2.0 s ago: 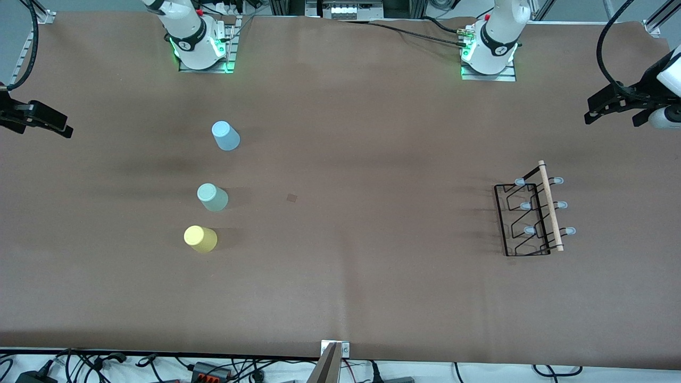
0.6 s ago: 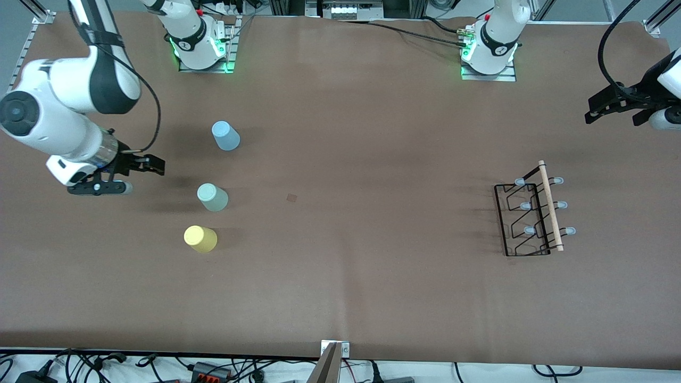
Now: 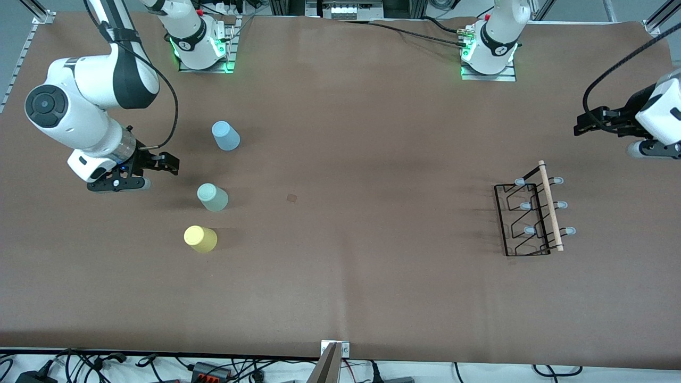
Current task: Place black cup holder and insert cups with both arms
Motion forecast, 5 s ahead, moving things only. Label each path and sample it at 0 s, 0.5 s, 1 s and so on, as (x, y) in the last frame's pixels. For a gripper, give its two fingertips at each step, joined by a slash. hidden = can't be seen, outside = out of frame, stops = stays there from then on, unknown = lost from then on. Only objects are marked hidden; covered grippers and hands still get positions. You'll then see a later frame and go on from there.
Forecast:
black wire cup holder: (531, 214) (531, 214) (531, 214) (531, 214) (531, 214) (532, 214) (534, 216) (532, 216) (497, 206) (418, 189) (366, 181)
pale green cup: (213, 197) (213, 197) (213, 197) (213, 197) (213, 197) (213, 197) (210, 196) (200, 194) (177, 173) (163, 162) (175, 162)
robot's left gripper: (576, 131)/(617, 133) (575, 155)/(613, 156) (556, 188)/(592, 188) (537, 202)/(569, 202) (538, 208)/(553, 208) (543, 208)/(548, 208) (549, 212)/(554, 212) (549, 211)/(555, 211) (509, 201)/(515, 202) (420, 183)/(425, 183) (362, 166)/(367, 167)
robot's right gripper: (142, 174)/(174, 172) (156, 184)/(187, 184) (184, 194)/(214, 194) (191, 195)/(219, 194) (194, 197)/(222, 196) (196, 198)/(223, 197) (201, 198)/(220, 198) (190, 198)/(211, 196) (156, 170)/(180, 167) (143, 162)/(168, 159) (154, 163)/(179, 159)

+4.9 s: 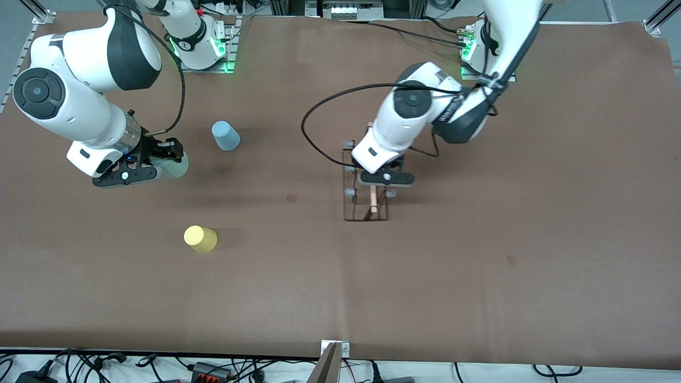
black wire cup holder: (367, 182) (359, 174) stops
pale green cup: (172, 163) (185, 161) (221, 153) (232, 151) (261, 146) (296, 139) (332, 132) (340, 137) (340, 141) (339, 145) (338, 147)
robot's left gripper: (367, 170)/(372, 170) (354, 161)/(359, 161) (351, 161)/(356, 162) (343, 162)/(362, 163) (355, 163)/(388, 164) (428, 172)/(465, 175) (496, 172)/(536, 178) (545, 172)/(588, 180) (578, 166)/(622, 174) (590, 164)/(635, 172) (598, 157)/(645, 164)
robot's right gripper: (153, 163)/(177, 159) (163, 161)/(188, 157) (205, 150)/(229, 150) (215, 147)/(239, 148) (244, 142)/(267, 145) (306, 122)/(328, 124) (324, 125)/(346, 127) (329, 131)/(351, 133) (322, 138)/(350, 141) (252, 166)/(285, 168) (162, 211)/(195, 209)

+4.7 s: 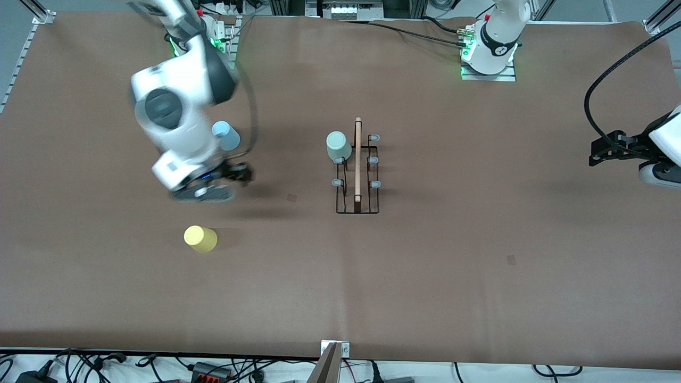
yellow cup: (200, 238) (200, 238) (200, 238) (198, 239) (199, 242) (250, 219) (302, 196) (334, 184) stops
robot's left gripper: (592, 162)/(638, 171) (591, 151)/(637, 156) (590, 145)/(637, 149) (592, 144)/(637, 148) (580, 135)/(625, 140) stops
robot's right gripper: (208, 184)/(242, 184) (161, 223)/(193, 221) (174, 232)/(204, 231) (176, 238)/(205, 237) (185, 240)/(206, 239) (232, 200)/(256, 200) (307, 172)/(330, 175) (322, 178)/(344, 180) (321, 183)/(349, 184) (275, 191)/(309, 194) (113, 178)/(154, 184)

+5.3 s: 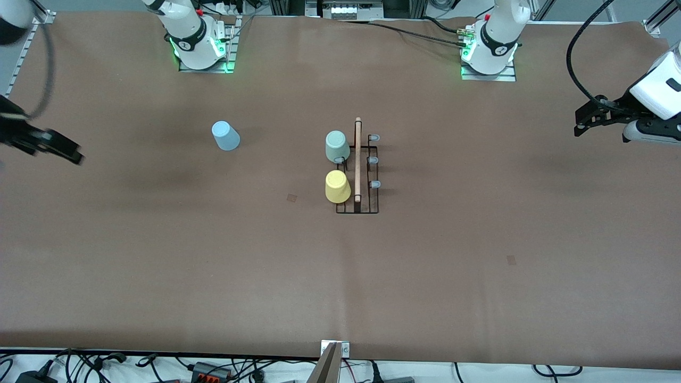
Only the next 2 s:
robot's right gripper: (39, 153)/(80, 161) (28, 141)/(71, 147) (21, 143)/(66, 145) stops

